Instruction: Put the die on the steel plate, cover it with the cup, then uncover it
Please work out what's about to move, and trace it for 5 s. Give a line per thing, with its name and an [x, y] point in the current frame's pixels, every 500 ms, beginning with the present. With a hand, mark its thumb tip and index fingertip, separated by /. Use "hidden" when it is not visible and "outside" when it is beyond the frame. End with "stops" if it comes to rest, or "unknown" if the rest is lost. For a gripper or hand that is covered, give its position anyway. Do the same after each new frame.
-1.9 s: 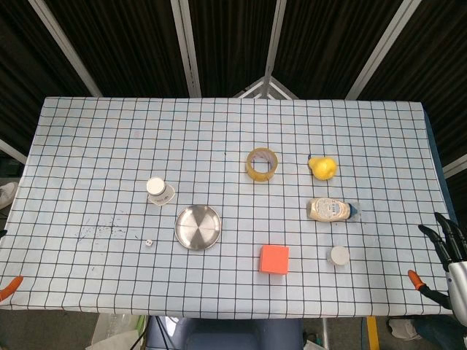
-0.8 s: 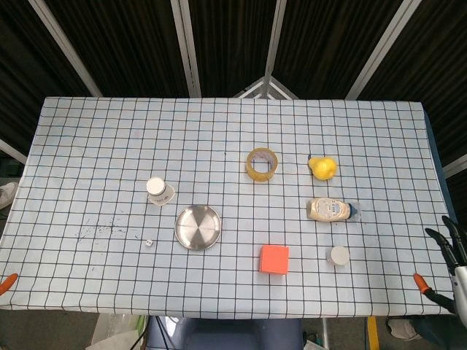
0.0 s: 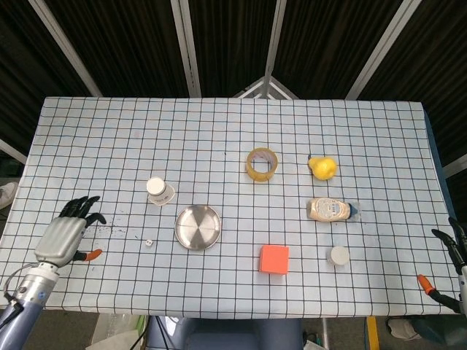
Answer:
small white die: [149, 243] [149, 243] [149, 243] [149, 243] [149, 243] [149, 243] [150, 243] [149, 243] [164, 252] [188, 246] [196, 234]
left robot hand: [101, 251]/[105, 223] [130, 245]/[136, 226] [140, 248]/[146, 231] [143, 250]/[148, 234] [147, 250]/[152, 237] [148, 248]/[151, 239] [150, 247]/[152, 240] [149, 247]/[151, 239] [164, 256]/[166, 249] [188, 251]/[190, 243] [196, 238]/[198, 230]

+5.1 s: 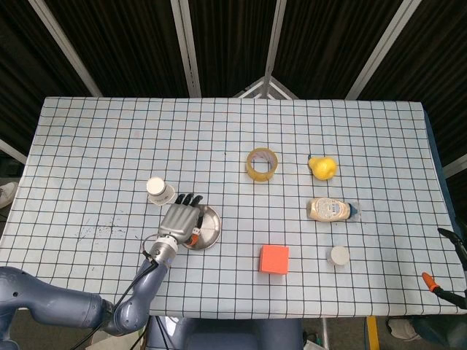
left robot hand: [196, 236]/[198, 227] [189, 231]/[191, 222] [191, 229]/[197, 204] [178, 210]/[183, 176] [141, 183]/[139, 146] [131, 186]/[127, 144] [139, 192]/[138, 156] [147, 194]/[147, 164] [150, 195]/[150, 168] [153, 195]/[153, 169] [158, 194]/[160, 171]
right robot hand: [423, 273]/[439, 229] [423, 273]/[439, 229] [422, 274]/[437, 230] [421, 274]/[435, 231] [420, 274]/[433, 232] [418, 274]/[431, 232] [417, 274]/[429, 232] [415, 273]/[427, 231] stops

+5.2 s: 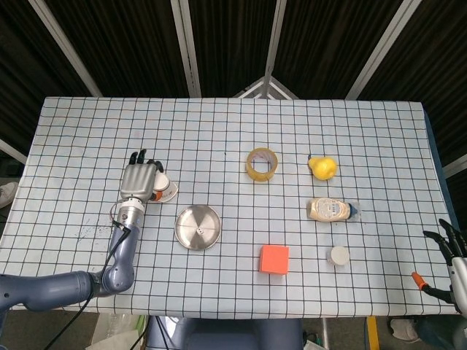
white paper cup: [163, 187] [165, 187] [172, 185] [195, 196] [212, 228] [203, 226] [202, 226] [204, 228] [203, 225] [205, 224] [207, 227]
left robot hand: [161, 194]/[162, 171] [163, 192]/[165, 171] [170, 191]/[171, 169] [191, 203]/[194, 179] [207, 234]/[213, 211] [198, 233]/[204, 210] [198, 233]/[204, 211] [198, 233]/[205, 212] [196, 231]/[203, 210] [198, 229]/[206, 209] [202, 233]/[211, 213]

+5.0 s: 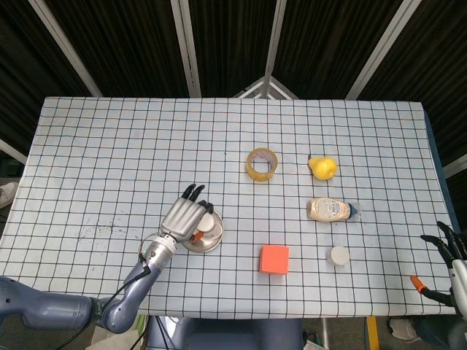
left robot hand: [202, 233]/[211, 213] [196, 226]/[204, 206] [195, 228]/[206, 209] [201, 229]/[210, 210] [199, 232]/[206, 213] [201, 237]/[208, 218] [203, 242]/[209, 222] [204, 243]/[208, 223] [204, 245]/[210, 225] [203, 244]/[211, 224] [199, 234]/[206, 214]
right robot hand: [411, 276]/[421, 236] [410, 276]/[420, 237] [409, 276]/[418, 238] [409, 276]/[417, 238] [408, 276]/[416, 238] [407, 276]/[415, 238] [406, 277]/[414, 238] stops

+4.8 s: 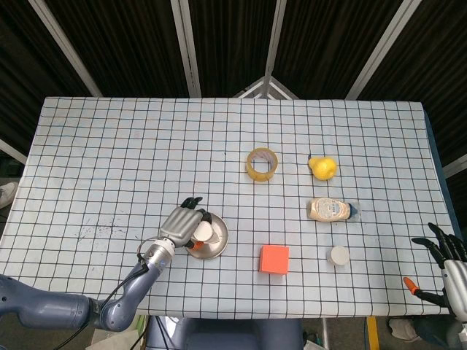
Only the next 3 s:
white paper cup: [205, 233] [196, 211] [128, 184] [121, 189] [131, 203] stops
left robot hand: [202, 243]/[210, 223] [193, 222]/[201, 201] [129, 195]/[131, 175] [124, 198]/[124, 179] [133, 211]/[133, 192] [134, 213]/[132, 177] [106, 226]/[106, 178]

